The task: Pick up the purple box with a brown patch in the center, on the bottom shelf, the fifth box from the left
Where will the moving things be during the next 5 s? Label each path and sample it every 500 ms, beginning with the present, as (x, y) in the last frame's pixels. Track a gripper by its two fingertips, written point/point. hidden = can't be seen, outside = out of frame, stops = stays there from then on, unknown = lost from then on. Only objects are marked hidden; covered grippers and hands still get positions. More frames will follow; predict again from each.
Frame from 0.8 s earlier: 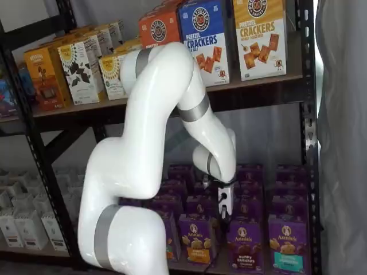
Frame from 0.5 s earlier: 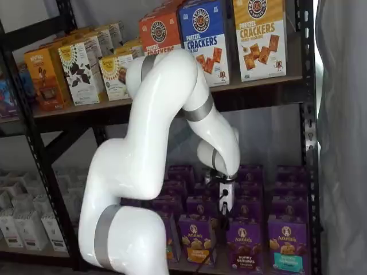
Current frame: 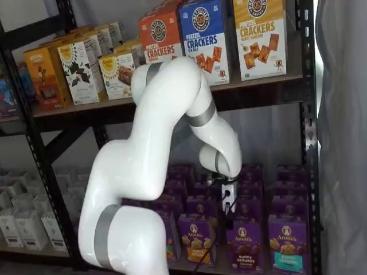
purple chocolate Bunny Grahams box: (245, 246) (245, 246) (245, 246) (245, 246) (245, 246) (245, 246) (245, 246) (244, 247) (238, 252) (232, 254) (226, 254)
gripper: (229, 226)/(231, 207) (234, 231)/(236, 212) (237, 236)/(238, 218) (236, 237)/(238, 220) (236, 235)/(237, 222) (236, 235)/(237, 223) (235, 233)/(236, 224) (234, 234)/(235, 227) (229, 237)/(230, 229) (222, 241)/(223, 233) (215, 239)/(216, 230)

